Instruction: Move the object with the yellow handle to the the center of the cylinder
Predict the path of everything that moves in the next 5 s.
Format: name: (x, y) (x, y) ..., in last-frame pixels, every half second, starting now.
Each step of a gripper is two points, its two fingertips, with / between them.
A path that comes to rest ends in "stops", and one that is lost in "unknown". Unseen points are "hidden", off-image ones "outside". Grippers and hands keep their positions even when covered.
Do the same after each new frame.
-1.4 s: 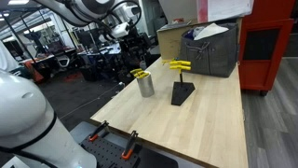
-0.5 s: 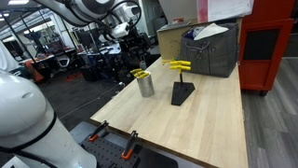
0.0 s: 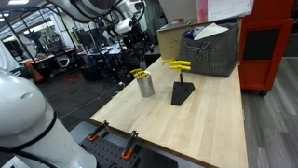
gripper: (152, 52)/(138, 54) (158, 48)/(146, 49) (159, 46)/(151, 46) (160, 50)/(157, 48) (164, 52)/(161, 51) (165, 57)/(162, 55) (169, 61)/(170, 58) (171, 61)/(175, 58) (174, 62)/(180, 60) (177, 64)/(183, 62) (179, 66)/(182, 64)

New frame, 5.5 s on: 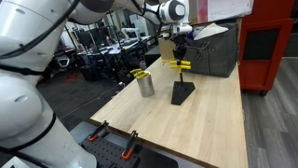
large yellow T-handle hex key: (181, 70) (181, 70) (181, 70) (181, 70) (181, 70) (181, 70) (181, 69) (181, 65) (180, 59) (173, 49) (164, 46)
gripper: (179, 65)/(181, 64) (181, 58)/(182, 57) (180, 49)/(182, 47) (176, 56)/(180, 53) (181, 62)/(185, 59) (182, 64)/(184, 62) (181, 63)/(182, 62) (181, 59)/(182, 57) (179, 52)/(180, 51) (173, 40)/(174, 39) (164, 38)/(164, 36)

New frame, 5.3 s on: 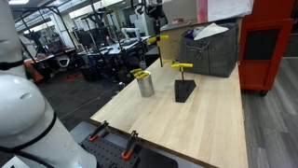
large yellow T-handle hex key: (159, 48) (151, 47) (148, 51) (145, 57) (143, 62) (143, 67) (143, 70) (144, 72) (145, 75) (144, 76) (143, 77)
gripper: (159, 41)/(158, 39) (151, 39)/(150, 38) (144, 40)/(142, 39) (142, 47)/(140, 46) (143, 54)/(142, 53) (143, 59)/(142, 59) (143, 62)/(141, 61) (144, 65)/(142, 64) (146, 64)/(143, 64) (150, 59)/(144, 58) (158, 53)/(153, 53)

